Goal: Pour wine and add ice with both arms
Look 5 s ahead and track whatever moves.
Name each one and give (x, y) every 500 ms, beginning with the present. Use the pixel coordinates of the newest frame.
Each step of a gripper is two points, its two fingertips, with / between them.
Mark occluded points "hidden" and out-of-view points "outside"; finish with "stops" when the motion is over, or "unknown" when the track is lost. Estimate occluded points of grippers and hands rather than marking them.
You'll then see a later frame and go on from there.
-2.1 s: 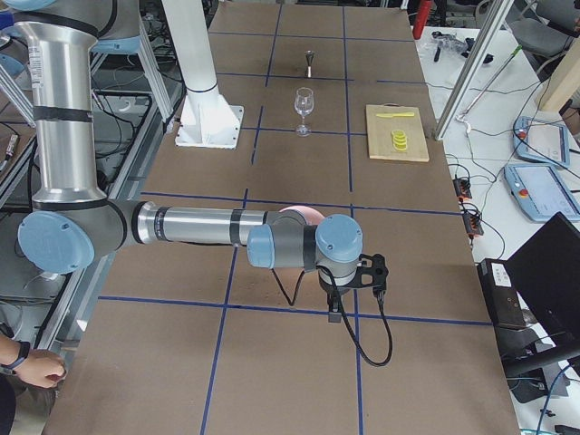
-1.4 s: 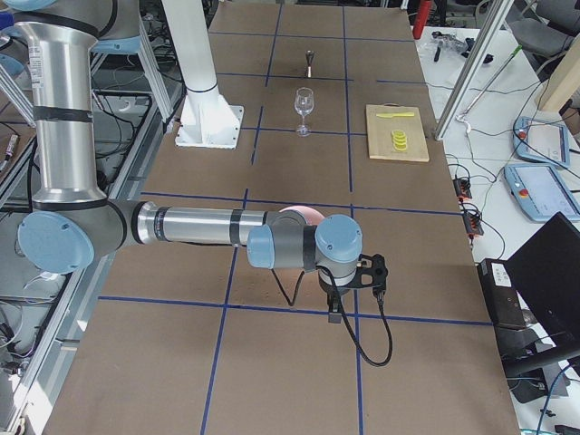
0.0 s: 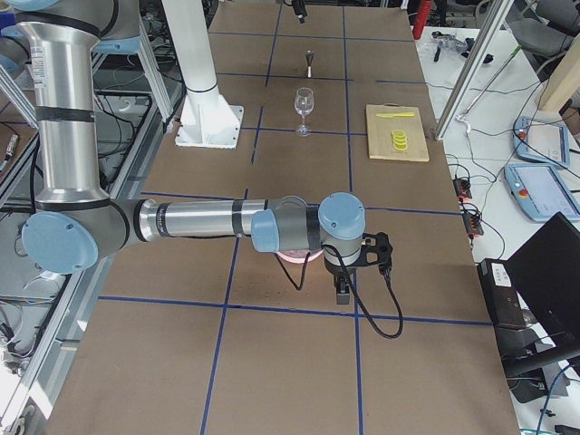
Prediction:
steel jigger: (309, 64) (309, 64) (309, 64) (309, 64) (309, 64) (309, 64) (309, 64) (309, 62) (310, 59) (311, 55) (314, 51)
robot's left gripper: (304, 18)/(302, 24) (298, 31)/(297, 39) (299, 49)/(299, 58) (307, 56)/(307, 66) (310, 59)/(311, 69) (312, 61)/(312, 68) (313, 64)/(313, 67) (313, 64)/(313, 66) (313, 61)/(314, 63) (314, 56)/(315, 58) (318, 51)/(318, 52)
robot's right gripper: (340, 263)/(342, 296) (341, 258)/(344, 291) (345, 247)/(345, 279) (346, 234)/(344, 265) (345, 227)/(343, 258) stops

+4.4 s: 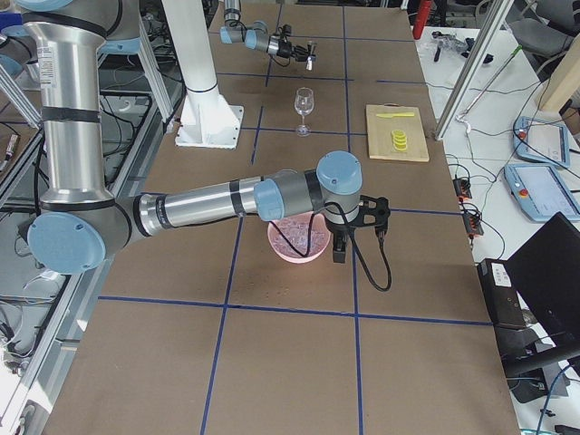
steel jigger: (311, 56) (313, 52) (316, 48) (316, 48) (316, 48) (316, 49) (311, 58) (306, 66) (303, 70) (305, 69) (308, 68)
robot's left gripper: (314, 57)/(314, 59) (317, 52)/(317, 53) (321, 49)/(321, 51) (322, 50)/(322, 52) (323, 51)/(322, 53) (322, 51)/(321, 54) (316, 61)/(314, 64) (313, 68)/(311, 72) (312, 75)/(310, 80) (313, 76)/(311, 81) (317, 69)/(315, 74)
robot's right gripper: (343, 226)/(340, 257) (343, 226)/(340, 257) (342, 222)/(340, 253) (335, 204)/(334, 232) (326, 198)/(325, 223) (314, 205)/(313, 229) (306, 212)/(304, 236) stops

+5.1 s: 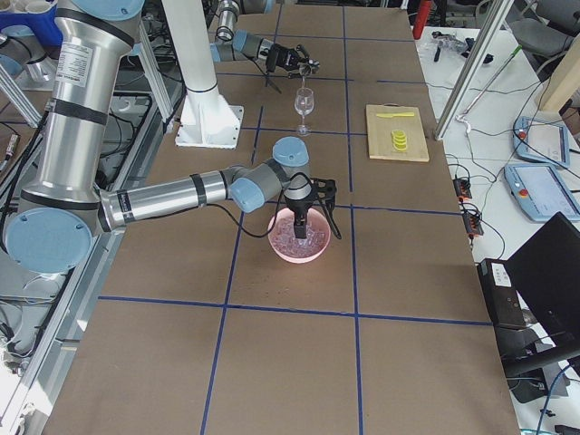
steel jigger: (308, 68) (308, 66) (309, 64) (309, 61) (311, 56) (311, 49) (311, 41) (311, 33) (311, 29) (311, 27) (311, 24)
robot's left gripper: (317, 67)/(315, 72) (319, 59)/(318, 64) (318, 59)/(317, 63) (317, 60)/(316, 64) (317, 55)/(316, 61) (319, 52)/(318, 57) (318, 43)/(318, 48) (317, 32)/(316, 37) (317, 25)/(316, 30) stops
robot's right gripper: (304, 213)/(303, 237) (305, 213)/(303, 237) (305, 212)/(303, 236) (305, 212)/(303, 236) (305, 213)/(303, 237) (306, 212)/(305, 236) (304, 218)/(303, 241) (302, 224)/(300, 247) (301, 228)/(299, 249) (301, 237)/(301, 246) (303, 236)/(303, 243)

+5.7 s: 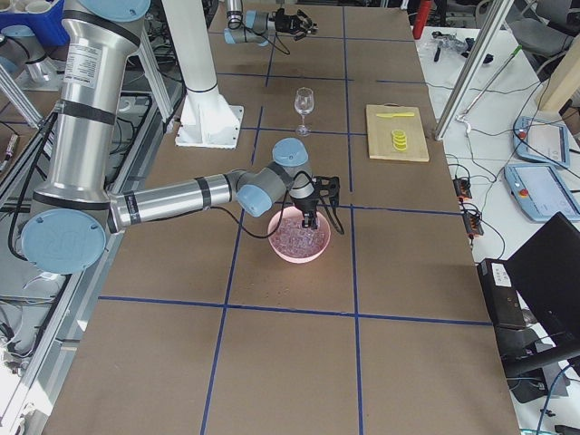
steel jigger: (310, 28) (308, 35) (306, 41) (304, 44) (302, 45) (304, 40) (306, 37) (307, 44) (307, 54) (307, 58) (307, 63)
clear ice cube: (310, 228) (311, 225) (312, 222) (312, 222) (312, 222) (312, 222) (312, 221) (313, 217) (314, 191) (316, 172) (316, 160)
robot's left gripper: (316, 26)/(315, 30) (312, 37)/(311, 40) (310, 43)/(309, 45) (308, 47)/(307, 46) (306, 50)/(305, 50) (307, 42)/(306, 43) (311, 39)/(310, 41) (311, 46)/(311, 48) (311, 57)/(311, 59) stops
robot's right gripper: (314, 221)/(314, 228) (315, 215)/(315, 222) (316, 214)/(315, 221) (316, 213)/(316, 220) (316, 213)/(316, 220) (316, 213)/(316, 220) (316, 212)/(316, 219) (318, 209)/(317, 216) (318, 181)/(318, 188) (321, 161)/(321, 168) (321, 149)/(321, 157)

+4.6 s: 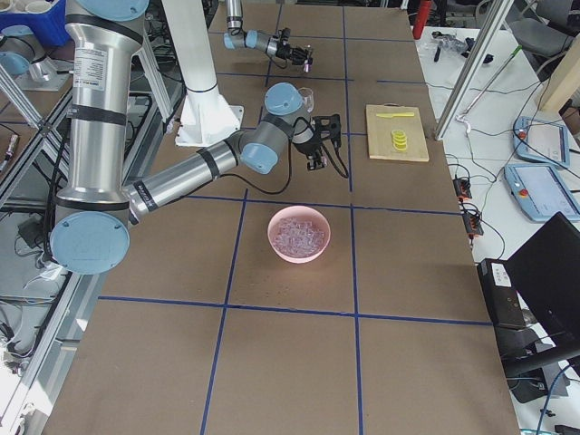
clear ice cube: (316, 169) (315, 159) (316, 139) (316, 118) (314, 109) (312, 101) (311, 93) (306, 88) (303, 88) (301, 91) (303, 93)
robot's left gripper: (311, 61)/(311, 63) (311, 61)/(311, 63) (311, 59)/(310, 65) (308, 56)/(304, 65) (304, 50)/(299, 58) (294, 52)/(288, 59) (293, 43)/(287, 48) (294, 36)/(290, 40) (302, 31)/(299, 34) stops
robot's right gripper: (321, 159)/(321, 167) (320, 147)/(321, 155) (320, 125)/(321, 133) (320, 105)/(320, 113) (319, 91)/(319, 98) (317, 88)/(316, 95) (315, 82)/(315, 90) (309, 75)/(309, 81) (301, 80)/(301, 86) stops

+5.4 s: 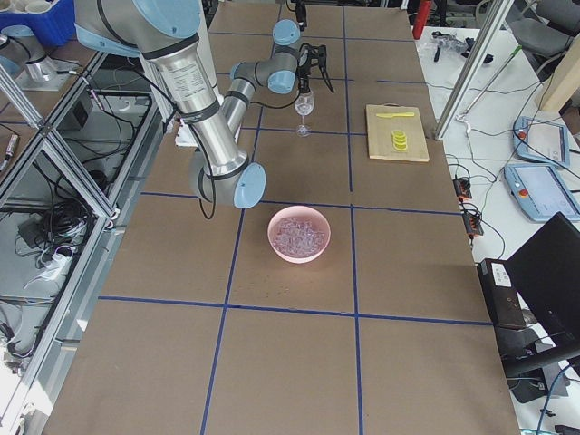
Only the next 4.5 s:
clear ice cube: (304, 94) (304, 102) (304, 109) (304, 109) hidden hidden (304, 109) stops
robot's left gripper: (304, 28)/(302, 32) (312, 19)/(309, 25) (332, 0)/(329, 10) outside outside outside outside outside outside outside
robot's right gripper: (307, 76)/(307, 90) (304, 70)/(304, 91) (312, 83)/(311, 102) (321, 117)/(323, 135) (337, 174)/(344, 196) (337, 217)/(345, 243) (336, 224)/(344, 251) (331, 235)/(338, 263) (331, 243)/(336, 272) (330, 258)/(334, 288)

